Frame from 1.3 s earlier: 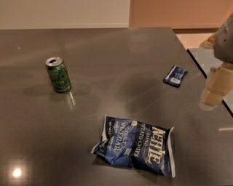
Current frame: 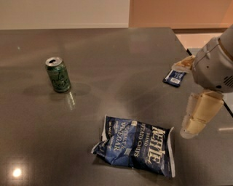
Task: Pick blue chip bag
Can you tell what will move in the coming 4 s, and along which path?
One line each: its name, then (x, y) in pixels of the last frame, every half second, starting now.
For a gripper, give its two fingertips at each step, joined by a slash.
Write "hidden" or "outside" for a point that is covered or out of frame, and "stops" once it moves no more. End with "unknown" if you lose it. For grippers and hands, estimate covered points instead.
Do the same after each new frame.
blue chip bag: (136, 145) (136, 145) (136, 145) (136, 145) (134, 145) (131, 144) (128, 144) (133, 131) (137, 96)
robot gripper: (173, 68)/(185, 136) (155, 85)/(172, 156) (143, 100)/(162, 172) (138, 108)/(157, 178) (135, 117)/(151, 172) (135, 125)/(144, 160) (134, 134)/(137, 148) (140, 118)/(143, 133) (146, 81)/(150, 97)

